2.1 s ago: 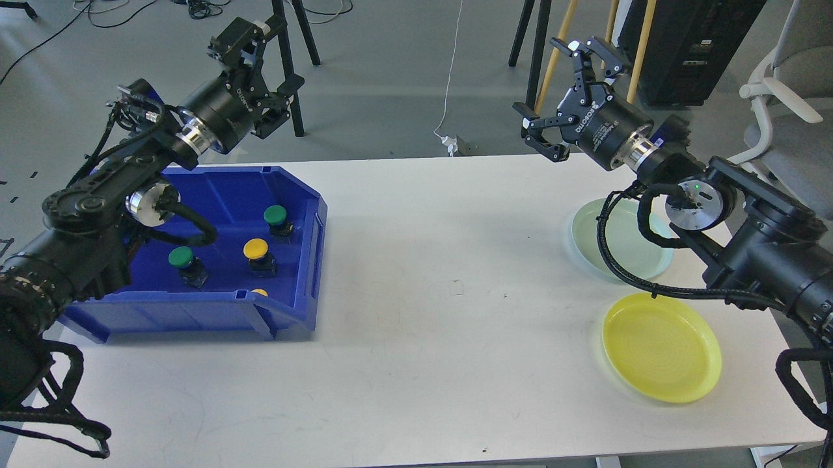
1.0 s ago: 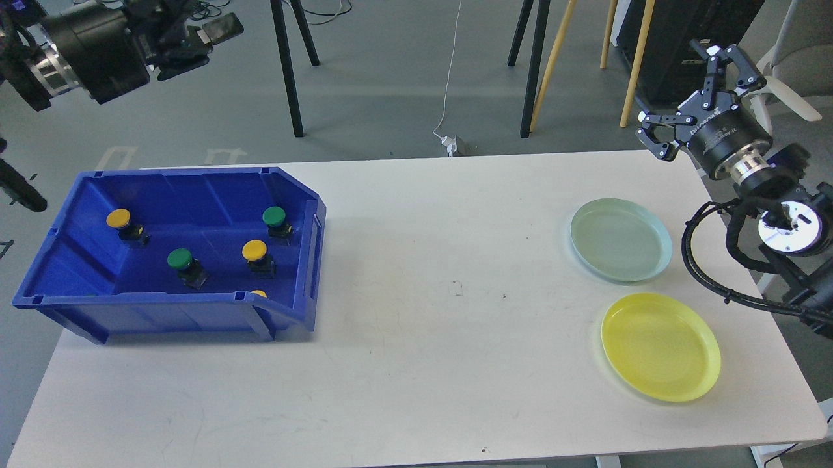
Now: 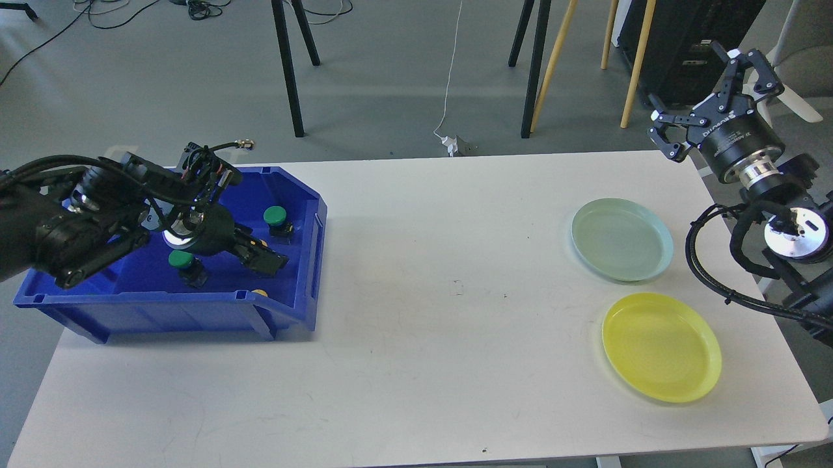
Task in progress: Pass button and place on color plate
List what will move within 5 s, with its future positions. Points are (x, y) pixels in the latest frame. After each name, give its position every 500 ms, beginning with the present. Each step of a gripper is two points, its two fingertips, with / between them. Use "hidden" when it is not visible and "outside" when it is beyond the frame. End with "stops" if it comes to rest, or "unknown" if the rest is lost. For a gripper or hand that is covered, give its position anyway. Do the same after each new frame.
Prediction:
yellow push button: (262, 257) (263, 258) (264, 259) (268, 258) (273, 257) (275, 256) (275, 256) (272, 248) (258, 203) (417, 155) (496, 171)
robot's left gripper: (276, 261)/(242, 236) (265, 266)/(241, 251) (259, 264)/(248, 258) (263, 264)/(241, 251) (269, 268)/(237, 249) (282, 260)/(250, 241) (279, 253)/(252, 237) (265, 246)/(262, 244) (246, 195)/(244, 193) (377, 93)/(375, 94) (490, 163)/(488, 165)
robot's right gripper: (713, 45)/(655, 92) (710, 57)/(652, 102) (711, 66)/(653, 110) (715, 72)/(657, 114) (716, 74)/(657, 116) (715, 78)/(656, 120) (714, 81)/(656, 123) (717, 83)/(658, 125) (717, 83)/(658, 124) (684, 86)/(637, 142) (595, 141)/(564, 199)

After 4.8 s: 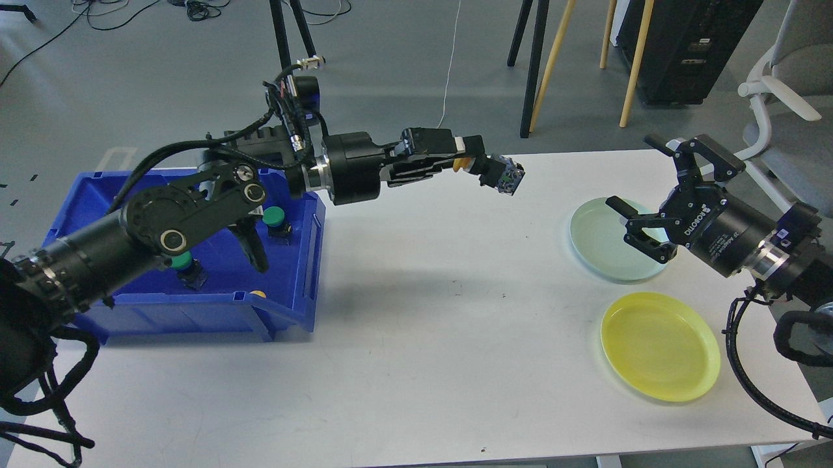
yellow push button: (489, 170) (503, 172) (508, 173) (508, 171) (553, 227) (612, 298) (649, 342) stops
green push button: (186, 266) (186, 266) (186, 266) (186, 266) (186, 266) (186, 266) (186, 266) (186, 266) (186, 266) (189, 266) (196, 253)
robot's left gripper: (475, 161)/(474, 162) (489, 163)/(488, 164) (488, 162)/(486, 164) (487, 160)/(484, 164) (487, 136)/(469, 165) (462, 122)/(446, 154) (322, 140)/(288, 140) (224, 235)/(185, 214) (186, 256)/(143, 239) (194, 264)/(168, 253) (182, 261)/(180, 261)
robot's right gripper: (645, 140)/(609, 198) (541, 141)/(518, 200) (523, 150)/(509, 189) (517, 163)/(515, 167) (521, 173)/(520, 173) (633, 282)/(632, 282) (671, 337)/(643, 363) (726, 217)/(667, 253) (726, 139)/(662, 182) (727, 143)/(664, 186) (726, 147)/(663, 190)

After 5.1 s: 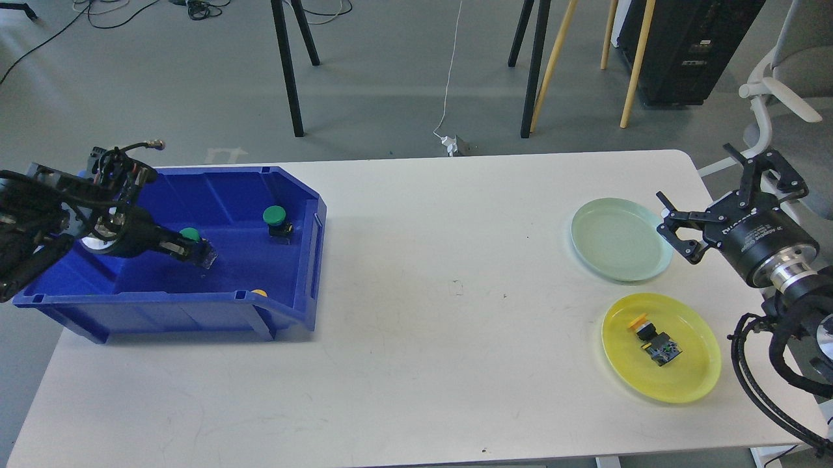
green push button: (198, 248) (362, 111) (443, 135) (467, 142) (469, 140) (466, 136) (464, 135) (471, 131) (609, 163) (622, 213) (613, 233)
robot's left gripper: (185, 246)/(184, 245) (344, 111)/(343, 111) (434, 144)/(433, 145) (452, 149)/(451, 150) (452, 146)/(451, 147) (448, 143)/(447, 144) (447, 144)/(445, 146) (438, 124)/(426, 156) (435, 121)/(423, 154) (435, 115)/(424, 150) (324, 63)/(324, 110)
robot's right gripper: (726, 147)/(663, 190) (679, 114)/(644, 173) (544, 115)/(529, 173) (495, 121)/(486, 176) (482, 115)/(472, 165) (471, 121)/(466, 146) (465, 122)/(464, 125) (471, 128)/(471, 128) (608, 159)/(608, 159) (651, 213)/(626, 256) (612, 72)/(571, 132)

